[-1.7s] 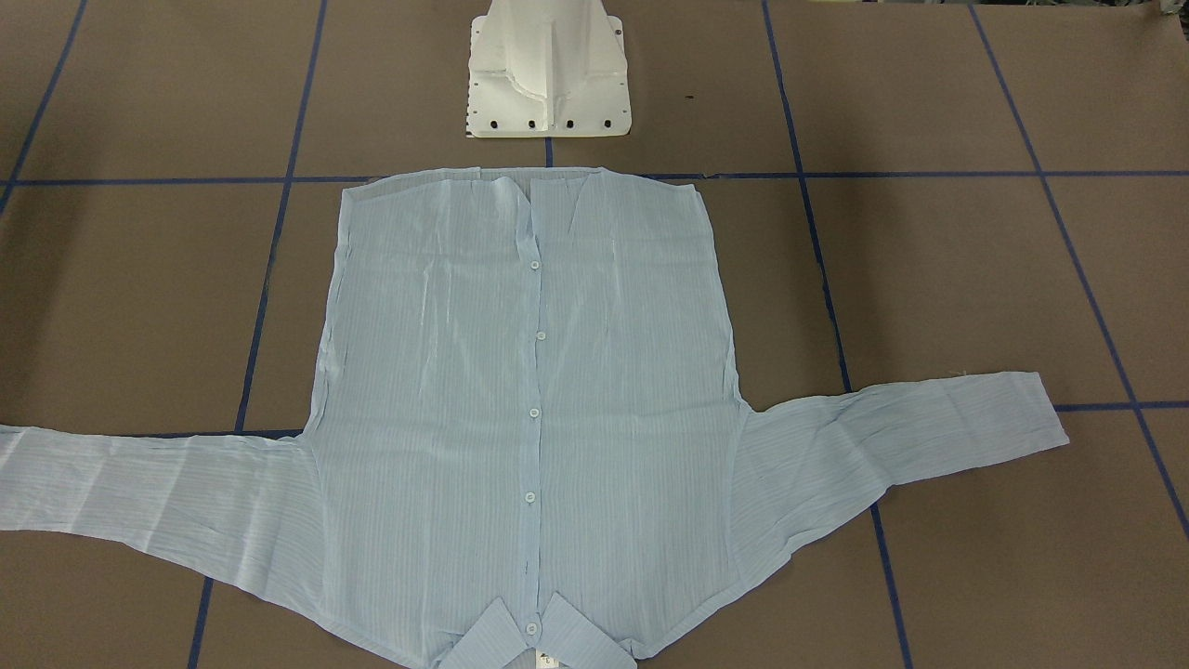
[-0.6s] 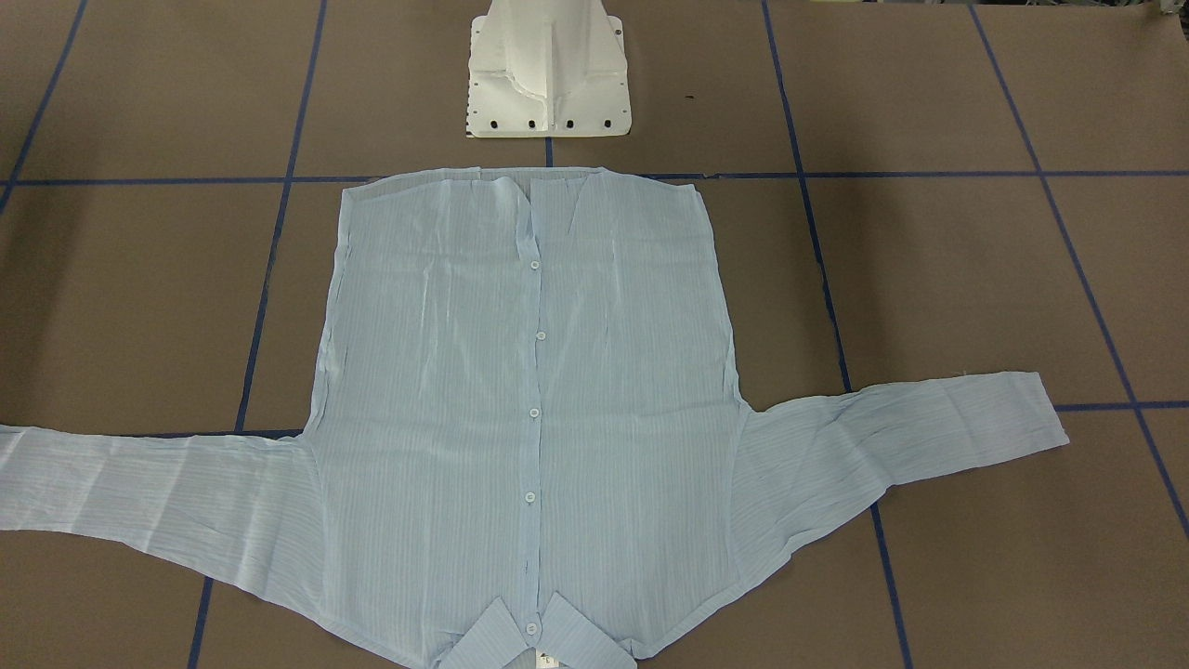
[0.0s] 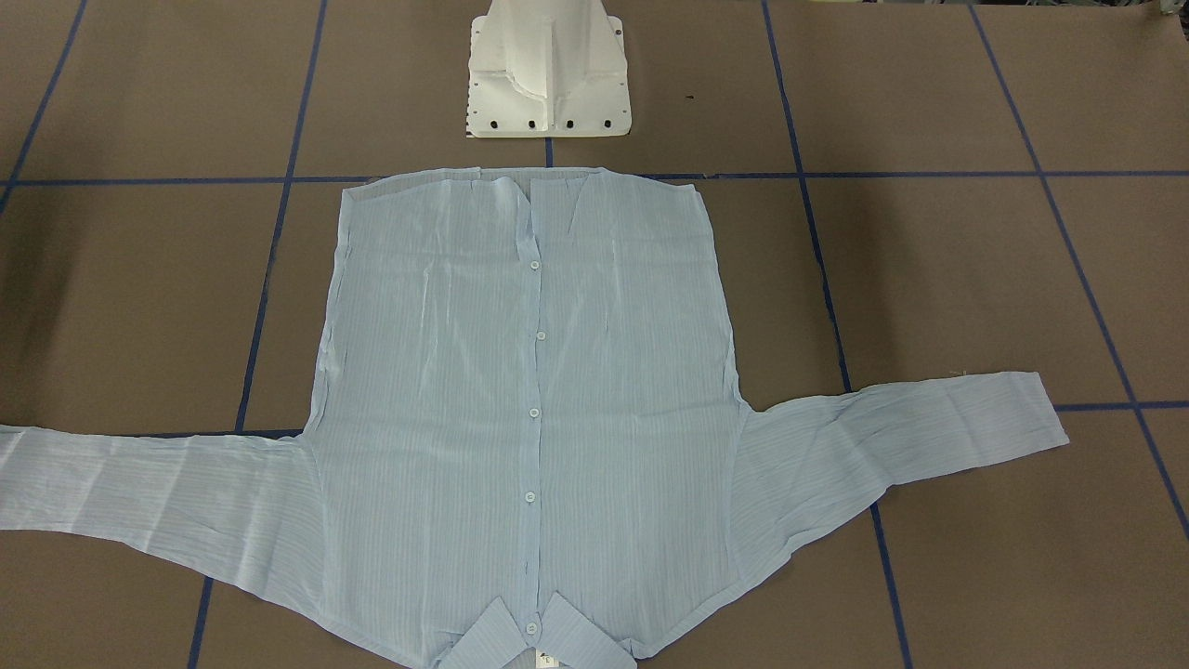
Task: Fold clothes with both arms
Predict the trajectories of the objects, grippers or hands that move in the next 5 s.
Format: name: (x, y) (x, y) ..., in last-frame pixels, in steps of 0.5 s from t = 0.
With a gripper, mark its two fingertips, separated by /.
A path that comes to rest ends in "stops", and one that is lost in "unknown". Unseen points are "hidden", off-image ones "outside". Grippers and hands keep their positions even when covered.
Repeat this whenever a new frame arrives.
light blue button-up shirt: (522, 427) (522, 427) (522, 427) (522, 427) (522, 427) (523, 427) (524, 427) (525, 427) (536, 426) (557, 422) (563, 422)
robot's right gripper: outside outside outside outside outside outside outside (5, 474)/(4, 475) (189, 473)/(188, 473) (469, 435)/(468, 435) (619, 421)/(617, 422)

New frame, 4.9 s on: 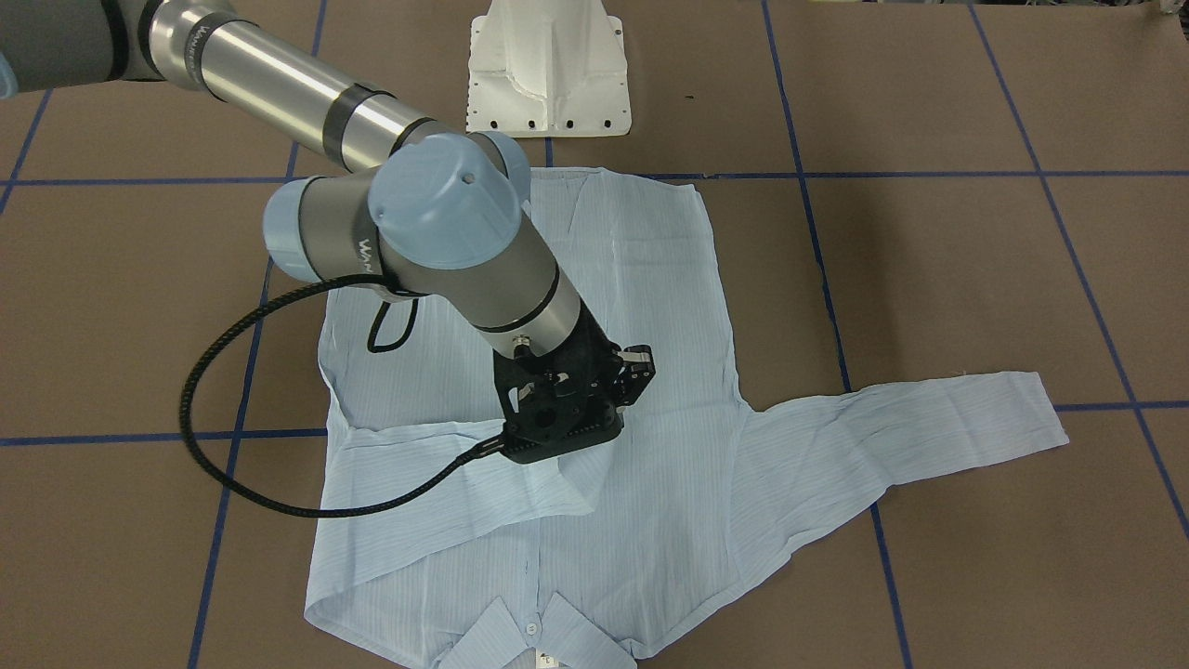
robot's left gripper: outside outside outside (1178, 354)/(1107, 350) (1112, 376)/(1056, 383) (1086, 399)/(1038, 405) (1066, 403)/(1023, 408) (1066, 402)/(1027, 407) (1067, 400)/(1029, 405) (1062, 401)/(1028, 406) (1054, 401)/(1022, 405)
robot's right gripper: (614, 421)/(613, 422) (658, 422)/(640, 427) (708, 403)/(638, 422) (636, 393)/(556, 401) (420, 369)/(331, 383) (277, 358)/(182, 378) (243, 354)/(146, 374) stops

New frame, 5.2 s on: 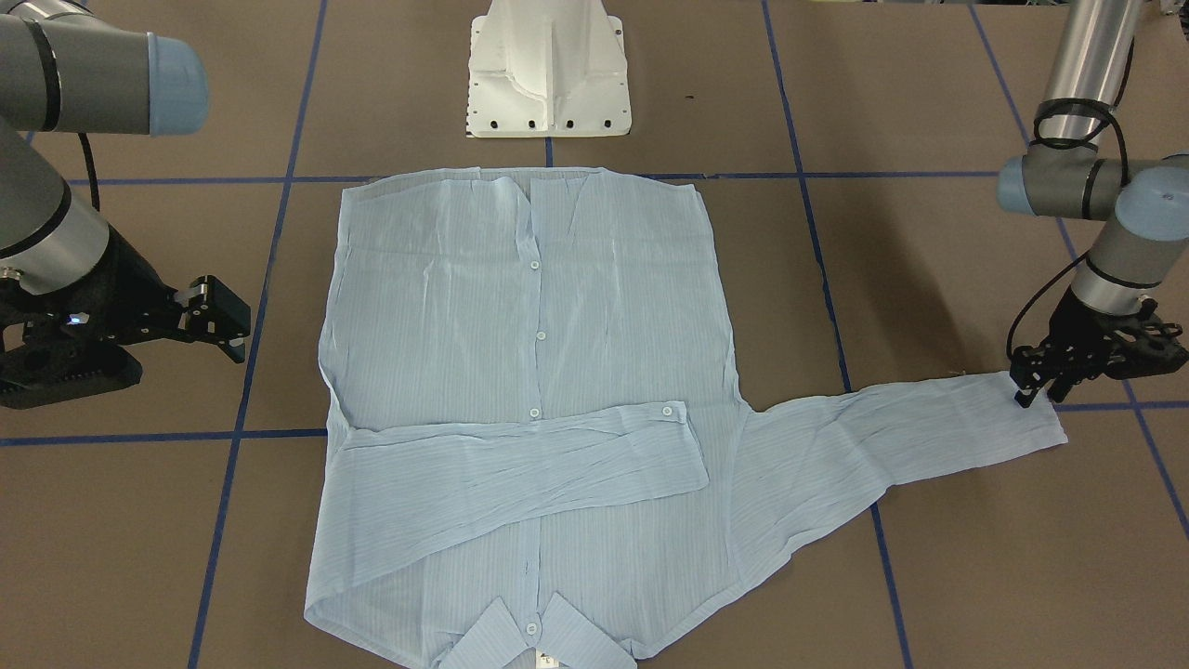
light blue button-up shirt: (563, 422) (563, 422) (563, 422) (556, 420) (548, 418) (540, 417) (533, 417) stops
robot's left gripper: (1053, 400)/(1022, 404) (1040, 402)/(1027, 403) (1025, 398)/(1023, 398) (957, 403)/(956, 403) (809, 391)/(808, 391) (629, 390)/(628, 390) (559, 418)/(558, 418) (441, 382)/(440, 383) (401, 337)/(368, 343) (458, 326)/(393, 330) (593, 285)/(529, 282)
robot's right gripper: (240, 356)/(143, 375) (236, 356)/(140, 375) (233, 357)/(137, 375) (195, 360)/(98, 379) (89, 349)/outside (27, 334)/outside (23, 333)/outside (20, 332)/outside (18, 329)/outside (35, 325)/outside (147, 325)/(71, 340)

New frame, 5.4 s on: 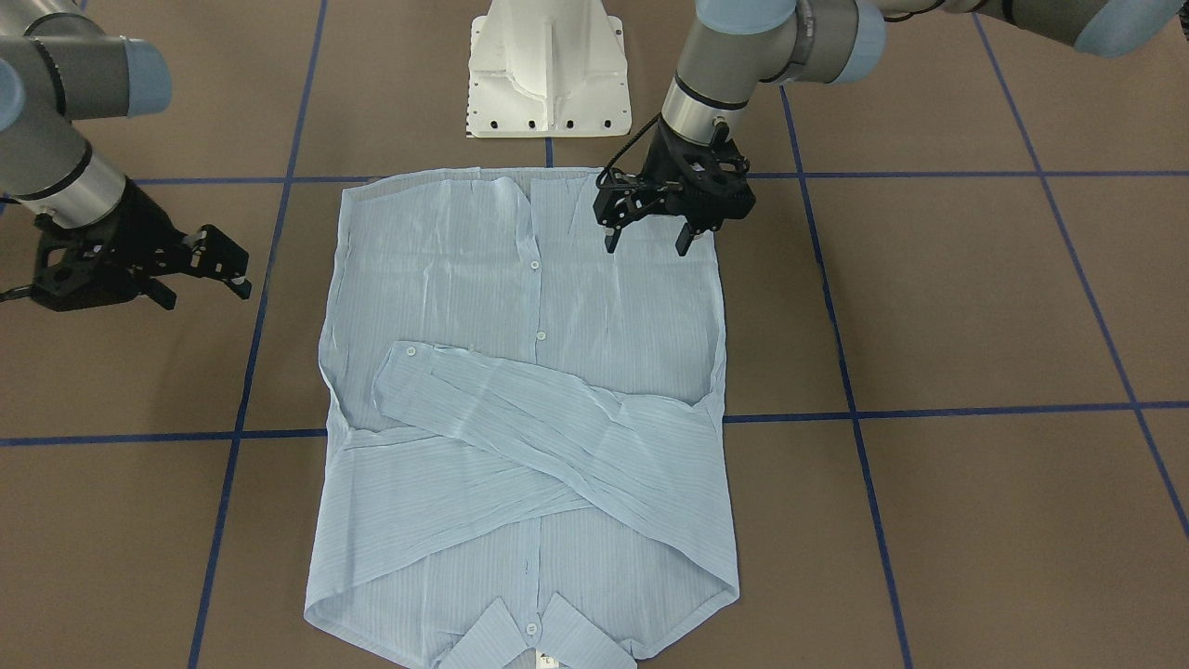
robot's left gripper: (676, 255)/(611, 251) (712, 244)/(648, 240) (710, 240)/(645, 235) (710, 239)/(645, 234) (711, 241)/(647, 236) (710, 244)/(649, 240) (717, 247)/(660, 246) (723, 224)/(673, 225) (725, 218)/(686, 219) (720, 210)/(685, 211) (713, 207)/(684, 208)
robot's right gripper: (247, 294)/(177, 304) (347, 220)/(284, 226) (364, 207)/(305, 211) (368, 203)/(321, 206) (361, 202)/(333, 204) (348, 203)/(348, 203) (356, 200)/(356, 200) stops

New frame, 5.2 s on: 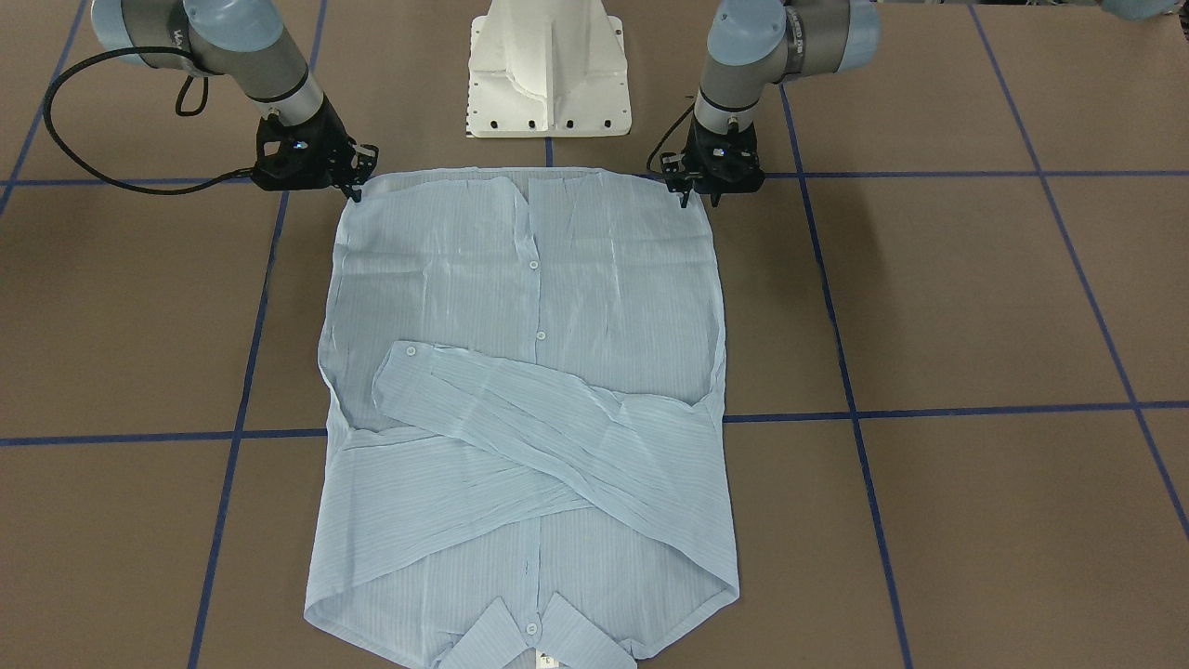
light blue button-up shirt: (528, 416) (528, 416) (528, 416) (528, 415) (527, 413) (526, 411) (526, 414) (526, 423) (528, 444) (528, 466) (524, 490)
robot's left gripper: (712, 205)/(683, 206) (707, 204)/(683, 205) (697, 204)/(688, 204) (686, 194)/(685, 194) (687, 188)/(687, 188) (694, 191)/(694, 191) (700, 193)/(699, 193) (700, 196)/(699, 196) (709, 217)/(708, 217) (740, 268)/(739, 268) (740, 353)/(739, 353)
robot's right gripper: (356, 199)/(356, 199) (354, 201)/(354, 201) (353, 203)/(352, 203) (349, 206)/(349, 206) (338, 212)/(338, 212) (323, 218)/(323, 218) (313, 221)/(312, 221) (310, 227)/(310, 227) (322, 271)/(322, 271) (274, 338)/(274, 338) (268, 408)/(268, 408)

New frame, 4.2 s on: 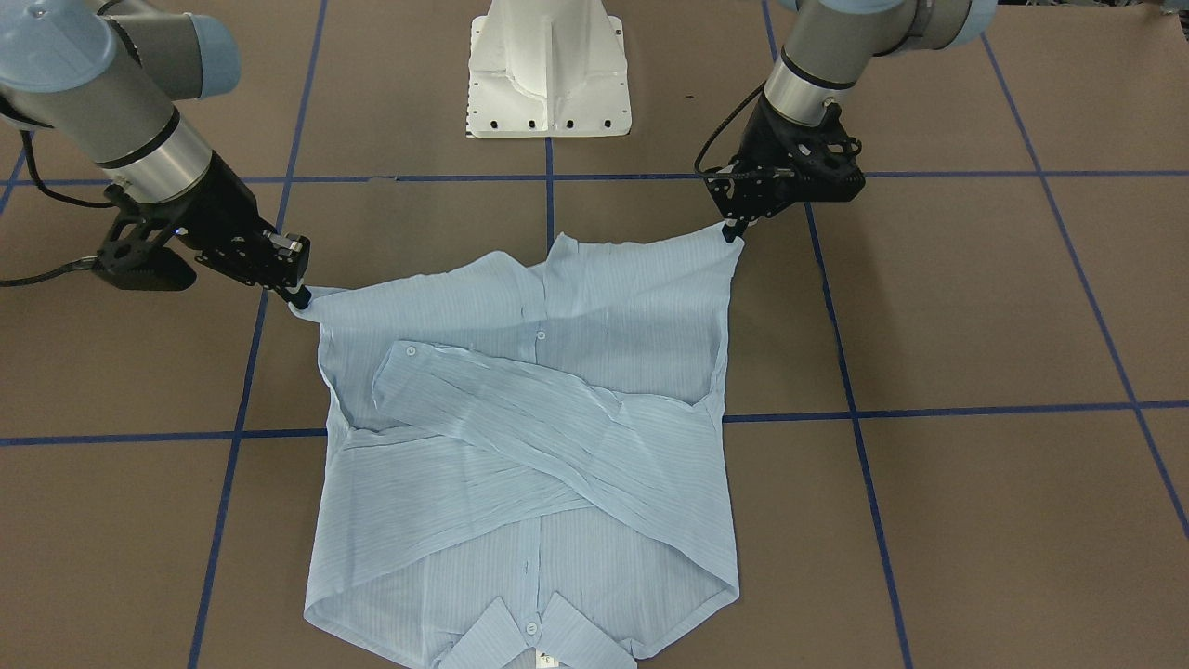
light blue button-up shirt: (529, 453) (526, 478) (525, 497) (527, 506) stops
robot's left gripper: (728, 239)/(727, 239) (739, 304)/(739, 304) (754, 395)/(753, 395) (770, 469)/(769, 469) (760, 510)/(760, 510) (763, 527)/(763, 528) (768, 521)/(741, 529) (787, 508)/(721, 526) (787, 502)/(720, 519) stops
robot's right gripper: (306, 302)/(306, 302) (265, 375)/(265, 375) (276, 435)/(275, 435) (277, 484)/(277, 483) (286, 536)/(286, 536) (287, 556)/(287, 556) (322, 554)/(295, 548) (340, 518)/(266, 510) (335, 432)/(269, 429) (348, 407)/(290, 406) (324, 405)/(315, 405)

